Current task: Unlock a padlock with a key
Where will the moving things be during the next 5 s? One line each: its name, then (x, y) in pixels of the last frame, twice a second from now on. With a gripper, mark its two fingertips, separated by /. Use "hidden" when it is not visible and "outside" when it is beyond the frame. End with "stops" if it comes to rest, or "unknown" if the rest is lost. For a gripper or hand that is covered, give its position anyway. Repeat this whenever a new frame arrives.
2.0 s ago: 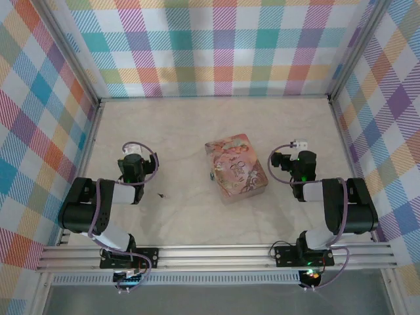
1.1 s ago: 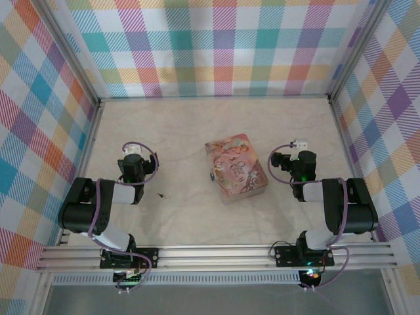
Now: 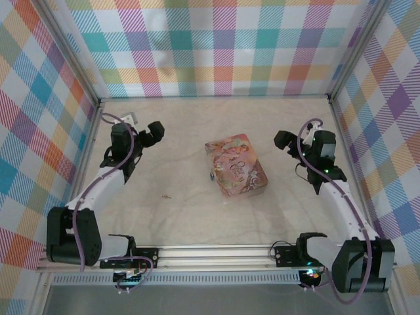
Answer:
pink illustrated tin box: (236, 168) (236, 168) (235, 168) (230, 168) (224, 169) (223, 163) (226, 157) (226, 155) stops
small blue padlock: (212, 176) (212, 176) (212, 178) (214, 183) (216, 189) (221, 185) (225, 178) stops
robot's left gripper: (136, 131)/(156, 124) (178, 126)/(192, 121) (214, 133)/(226, 132) (211, 148)/(222, 148) (195, 159)/(207, 159) (191, 163)/(203, 162) (195, 156)/(207, 154) (195, 155)/(208, 152) (192, 153)/(206, 150) (182, 152)/(198, 149) (154, 178)/(168, 173)
robot's right gripper: (281, 133)/(300, 142) (268, 166)/(283, 179) (260, 186)/(273, 202) (252, 175)/(264, 191) (247, 159)/(259, 171) (239, 142)/(253, 150) (242, 136)/(256, 144) (241, 134)/(256, 143) (238, 132)/(253, 141) (243, 133)/(259, 142) (241, 148)/(259, 153)

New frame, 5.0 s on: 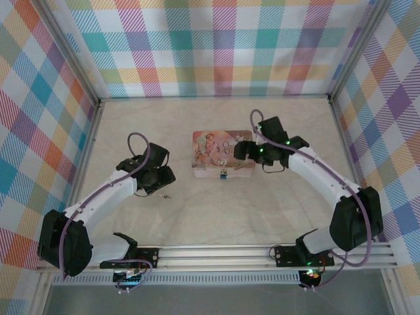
small metal key: (165, 196) (165, 196) (165, 196) hidden hidden hidden hidden hidden (214, 142) (218, 142) (219, 142)
robot's left gripper: (153, 181)/(167, 176) (153, 196)/(164, 187) (158, 196)/(167, 188) (160, 195)/(166, 189) (159, 193)/(160, 192) (162, 172)/(162, 172) (183, 141)/(183, 141) (200, 137)/(200, 137) (211, 139)/(211, 139) (216, 139)/(216, 139) (216, 139)/(216, 139)
robot's right gripper: (239, 152)/(257, 155) (233, 169)/(252, 171) (234, 170)/(252, 172) (234, 169)/(252, 171) (233, 169)/(251, 171) (233, 166)/(251, 169) (234, 156)/(249, 156) (235, 136)/(244, 133) (224, 141)/(230, 137) (222, 141)/(227, 137) (220, 141)/(224, 137)

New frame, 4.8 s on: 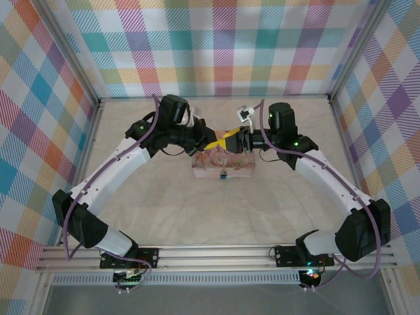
small metal key: (219, 142) (219, 142) (220, 142) (220, 141) (219, 141) hidden (219, 146) (223, 149) (227, 143) stops
robot's left gripper: (216, 139)/(216, 139) (217, 139)/(217, 139) (218, 139)/(218, 139) (218, 138)/(218, 138) (218, 138)/(218, 138) (217, 137)/(217, 137) (209, 136)/(220, 130) (207, 149)/(213, 147) (216, 145)/(221, 144) (221, 139)/(225, 138) (224, 139)/(226, 139)
robot's right gripper: (221, 139)/(225, 135) (221, 142)/(224, 139) (222, 142)/(223, 141) (221, 142)/(222, 140) (219, 143)/(222, 140) (221, 141)/(221, 141) (222, 143)/(222, 143) (227, 145)/(227, 145) (233, 137)/(233, 137) stops

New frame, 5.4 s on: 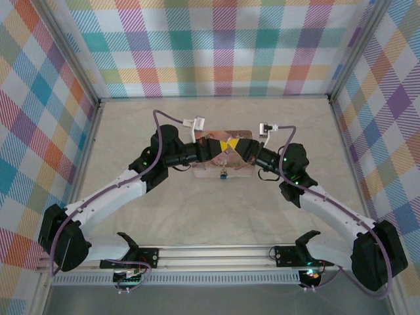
small metal key: (228, 144) (222, 157) (223, 177) (224, 177) (224, 177) (224, 177) (224, 171) (220, 161) (213, 162) hidden hidden
robot's left gripper: (224, 142)/(225, 142) (217, 154)/(217, 154) (216, 176)/(216, 176) (218, 176)/(218, 176) (220, 176)/(220, 176) (219, 177)/(219, 177) (213, 163)/(220, 169) (202, 155)/(214, 158) (186, 158)/(204, 157) (179, 156)/(201, 151) (187, 142)/(205, 135)
robot's right gripper: (232, 138)/(232, 139) (246, 151)/(251, 153) (231, 165)/(233, 164) (228, 172)/(229, 169) (226, 175)/(226, 173) (226, 175)/(226, 175) (229, 172)/(229, 172) (233, 161)/(233, 160) (248, 153)/(248, 153) (261, 151)/(261, 151) (264, 154)/(264, 154)

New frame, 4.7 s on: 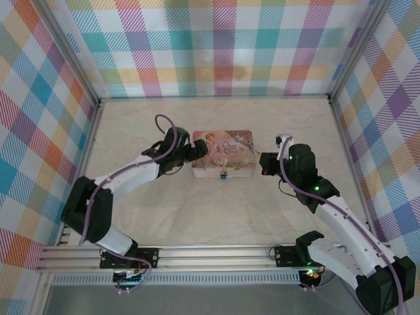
pink illustrated tin box: (223, 154) (227, 152) (230, 151) (231, 151) (235, 149) (239, 148) (237, 150) (233, 152) (230, 154) (228, 155) (227, 157)
small blue padlock: (223, 175) (224, 173) (225, 171) (227, 170) (232, 169) (238, 168) (235, 170) (230, 172) (225, 174) (222, 177) (224, 178)
robot's left gripper: (180, 152)/(200, 146) (193, 138)/(210, 132) (199, 131)/(217, 126) (198, 153)/(216, 152) (211, 157)/(228, 160) (208, 169)/(226, 174) (218, 168)/(236, 175) (208, 159)/(226, 164) (209, 168)/(225, 173) (218, 175)/(234, 183) (224, 176)/(236, 184)
robot's right gripper: (263, 152)/(263, 152) (265, 154)/(266, 154) (268, 157)/(268, 157) (269, 129)/(269, 129) (268, 124)/(268, 124) (274, 112)/(275, 112) (271, 115)/(271, 115) (268, 124)/(268, 124) (259, 129)/(259, 129) (256, 132)/(256, 132) (257, 132)/(257, 132)

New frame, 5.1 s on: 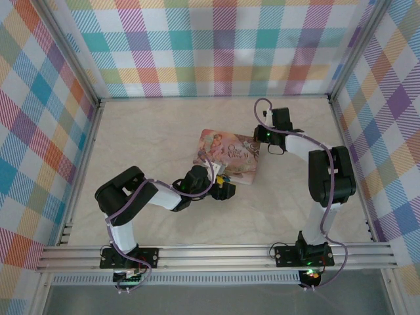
pink illustrated tin box: (227, 157) (226, 156) (225, 157) (226, 157) (227, 156) (227, 156) (223, 156) (219, 156) (214, 156) stops
small blue padlock: (225, 179) (223, 176) (222, 179) (222, 177) (223, 177) (223, 177) (220, 176) (218, 175) (213, 175) stops
small metal key: (224, 179) (222, 176) (220, 179) (220, 178) (222, 177) (221, 177) (219, 177) (216, 176) (212, 176) stops
robot's left gripper: (224, 177)/(236, 184) (223, 174)/(233, 178) (220, 178)/(229, 182) (221, 176)/(230, 180) (224, 176)/(233, 179) (223, 177)/(232, 180) (222, 176)/(231, 179) (218, 175)/(227, 178) (212, 175)/(220, 177) (215, 175)/(223, 177) (213, 175)/(219, 176)
robot's right gripper: (257, 132)/(257, 132) (257, 133)/(257, 133) (255, 134)/(255, 134) (255, 134)/(255, 134) (256, 133)/(257, 133) (268, 127)/(268, 128) (262, 143)/(262, 143) (254, 139)/(254, 139) (247, 137)/(248, 137) (247, 137)/(247, 137) (244, 138)/(244, 138)

